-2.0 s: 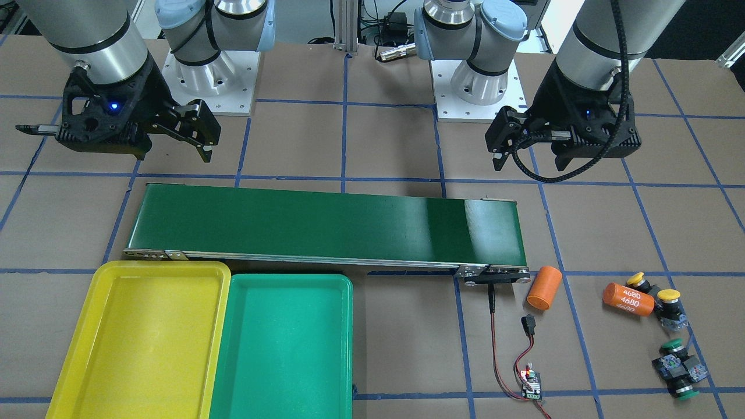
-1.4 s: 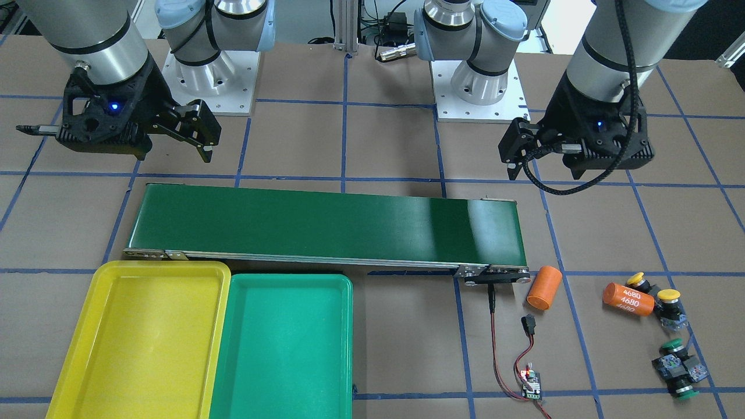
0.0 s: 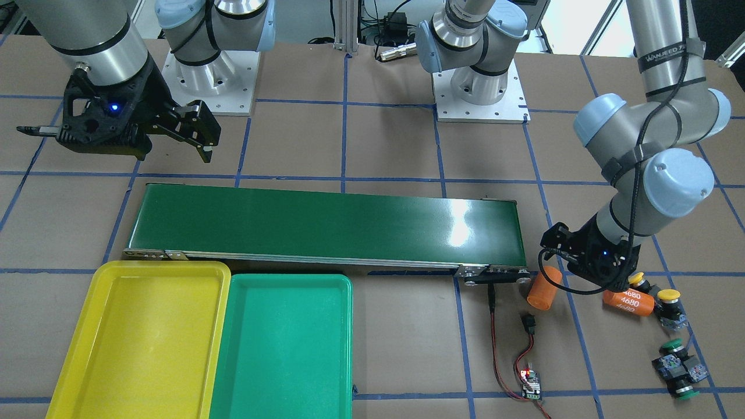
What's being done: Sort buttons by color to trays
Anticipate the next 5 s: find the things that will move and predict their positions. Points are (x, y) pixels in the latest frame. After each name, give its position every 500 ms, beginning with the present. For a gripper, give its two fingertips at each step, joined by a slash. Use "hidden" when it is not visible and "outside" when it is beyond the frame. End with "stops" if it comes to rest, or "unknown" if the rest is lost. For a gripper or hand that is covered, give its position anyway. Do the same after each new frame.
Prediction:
plain orange cylinder: (544, 287) (544, 287) (544, 287) (552, 281) (555, 270) (522, 247) (490, 223) (474, 218) (464, 221) (456, 221) (449, 221)
robot's left gripper: (589, 279)/(548, 259) (576, 288)/(539, 266) (569, 288)/(536, 268) (567, 284)/(548, 272) (575, 267)/(557, 249) (530, 223)/(519, 203) (498, 225)/(491, 205) (488, 230)/(481, 210) (526, 244)/(507, 207) (616, 281)/(588, 241) (649, 296)/(623, 258)

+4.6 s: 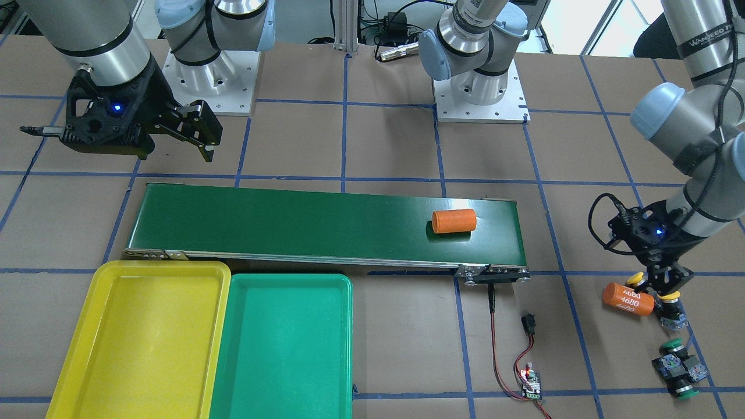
plain orange cylinder: (454, 221) (447, 221) (439, 221) (432, 221) (425, 220) (418, 220) (410, 220) (403, 220) (396, 220) (389, 220) (382, 220)
orange cylinder marked 4680: (629, 299) (629, 299) (628, 299) (627, 300) (625, 301) (625, 301) (626, 299) (628, 296) (600, 276) (556, 246) (516, 221)
robot's left gripper: (633, 288)/(605, 249) (645, 297)/(620, 259) (639, 307)/(616, 269) (634, 314)/(612, 276) (629, 320)/(609, 281) (624, 324)/(604, 285) (616, 316)/(602, 290) (616, 311)/(605, 290) (614, 307)/(603, 285) (560, 268)/(551, 245) (489, 232)/(483, 211)
robot's right gripper: (208, 158)/(149, 156) (209, 160)/(150, 158) (209, 161)/(151, 159) (214, 157)/(156, 155) (214, 160)/(156, 159) (214, 160)/(161, 166) (202, 165)/(154, 177) (198, 169)/(154, 185) (189, 175)/(154, 203) (185, 181)/(165, 212) (183, 182)/(174, 217)

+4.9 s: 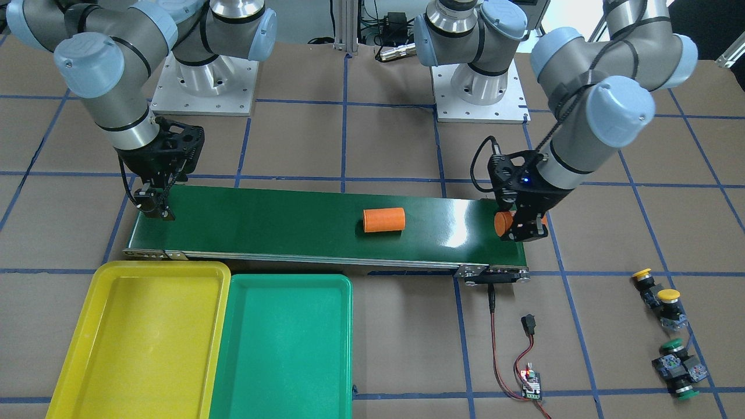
plain orange cylinder: (383, 220) (375, 220) (367, 219) (360, 219) (352, 218) (345, 218) (338, 218) (331, 218) (324, 218) (318, 218) (309, 217)
orange cylinder marked 4680: (519, 221) (501, 221) (483, 221) (466, 221) (459, 223) (451, 225) (446, 226) (439, 225) (433, 225) (426, 225) (417, 224)
robot's left gripper: (497, 235)/(491, 214) (468, 228)/(464, 209) (493, 244)/(473, 209) (630, 292)/(587, 256) (701, 346)/(650, 316) (713, 322)/(666, 310) (705, 309)/(663, 310) (694, 313)/(656, 314) (678, 313)/(662, 314) (678, 302)/(662, 302) (617, 270)/(600, 265)

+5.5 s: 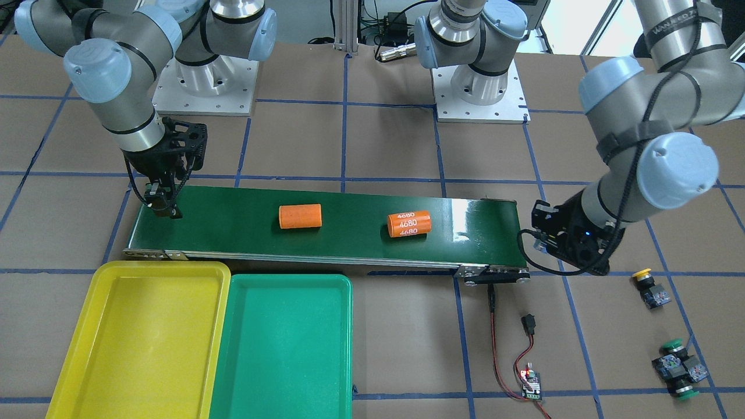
plain orange cylinder: (300, 216) (292, 216) (283, 216) (275, 215) (266, 214) (259, 214) (250, 214) (241, 213) (232, 213) (224, 212) (214, 212)
orange cylinder marked 4680: (409, 223) (400, 223) (392, 223) (384, 222) (376, 222) (369, 221) (361, 221) (352, 221) (343, 221) (334, 220) (325, 220)
yellow push button: hidden hidden hidden (442, 219) (434, 217) (427, 217) (419, 216) (410, 216) (401, 215) (393, 214) (386, 214)
yellow push button: (651, 289) (651, 289) (651, 289) (651, 289) (651, 289) (651, 289) (654, 287) (658, 285) (626, 273) (527, 243) (465, 228)
robot's left gripper: (541, 234)/(526, 227) (486, 225)/(472, 221) (463, 228)/(445, 223) (505, 236)/(463, 227) (624, 270)/(581, 265) (681, 287)/(641, 290) (674, 289)/(639, 293) (659, 294)/(641, 296) (642, 286)/(625, 286) (532, 255)/(513, 253) (459, 226)/(441, 224)

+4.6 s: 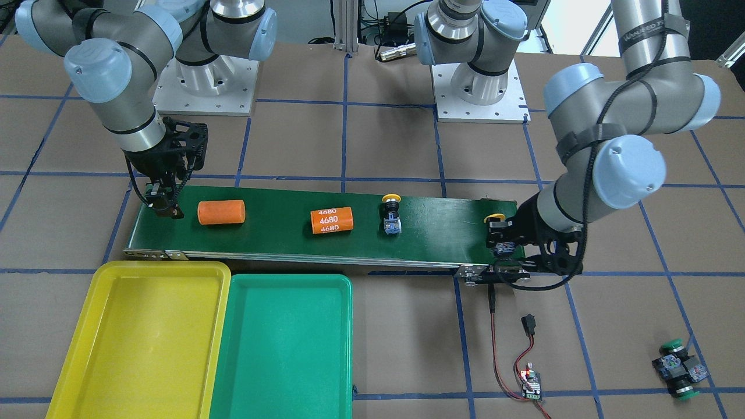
plain orange cylinder: (221, 212) (212, 212) (203, 212) (196, 211) (188, 211) (179, 210) (170, 210) (161, 208) (154, 208) (146, 207) (131, 207)
orange cylinder marked 4680: (332, 220) (322, 220) (314, 220) (306, 219) (298, 219) (289, 218) (281, 218) (272, 218) (266, 217) (259, 216) (248, 216)
yellow push button: (391, 214) (383, 214) (375, 214) (367, 213) (359, 213) (351, 213) (342, 212) (335, 212) (329, 212) (322, 212) (311, 211)
yellow push button: (501, 235) (451, 226) (427, 223) (418, 224) (409, 226) (401, 226) (392, 226) (385, 225) (379, 225) (372, 224) (362, 223)
green push button: (675, 376) (675, 376) (675, 376) (675, 376) (675, 376) (675, 376) (675, 376) (675, 376) (669, 375) (658, 367) (626, 339)
robot's left gripper: (507, 244)/(488, 243) (449, 224)/(431, 223) (448, 235)/(420, 231) (553, 242)/(508, 246) (667, 301)/(625, 309) (712, 365)/(669, 374) (714, 392)/(671, 397) (700, 389)/(660, 393) (677, 383)/(653, 385) (664, 375)/(650, 377) (636, 347)/(621, 349)

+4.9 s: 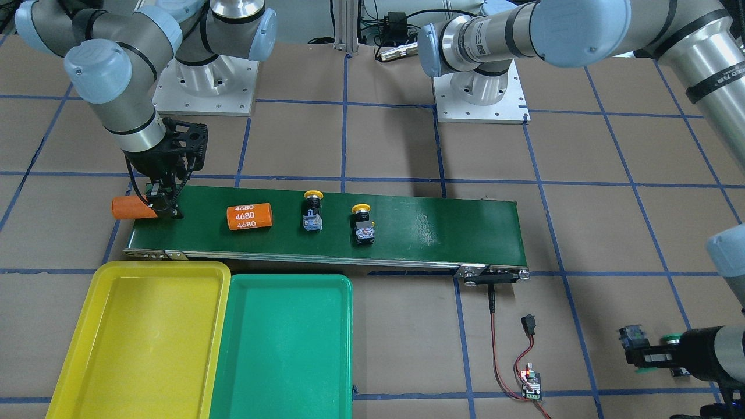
plain orange cylinder: (136, 207) (110, 208) (83, 209) (58, 204) (40, 188) (37, 185) (34, 182) stops
orange cylinder marked 4680: (249, 216) (241, 216) (234, 216) (226, 215) (219, 214) (213, 213) (207, 212) (200, 212) (191, 212) (182, 212) (174, 212)
yellow push button: (312, 211) (304, 210) (297, 210) (289, 210) (282, 209) (274, 209) (265, 209) (257, 208) (249, 208) (241, 207) (233, 207)
yellow push button: (363, 223) (356, 223) (348, 223) (340, 223) (333, 222) (324, 222) (316, 221) (308, 221) (300, 221) (291, 220) (283, 220)
green push button: (638, 348) (573, 300) (508, 252) (455, 218) (435, 220) (426, 221) (418, 222) (410, 222) (401, 222) (393, 222) (386, 222)
green push button: (680, 356) (680, 356) (680, 356) (680, 356) (680, 356) (680, 356) (680, 356) (675, 354) (665, 350) (655, 346) (602, 315)
robot's left gripper: (644, 357)/(629, 358) (560, 277)/(544, 278) (490, 214)/(475, 214) (459, 224)/(445, 224) (445, 226)/(428, 226) (538, 247)/(496, 249) (679, 305)/(639, 312) (713, 351)/(673, 356) (698, 354)/(662, 358) (671, 352)/(653, 354) (596, 294)/(579, 293)
robot's right gripper: (186, 181)/(179, 216) (186, 181)/(180, 216) (186, 180)/(180, 216) (186, 180)/(180, 215) (186, 180)/(180, 215) (187, 181)/(181, 216) (190, 183)/(181, 219) (187, 185)/(169, 220) (189, 184)/(157, 214) (198, 183)/(154, 200) (200, 182)/(155, 185)

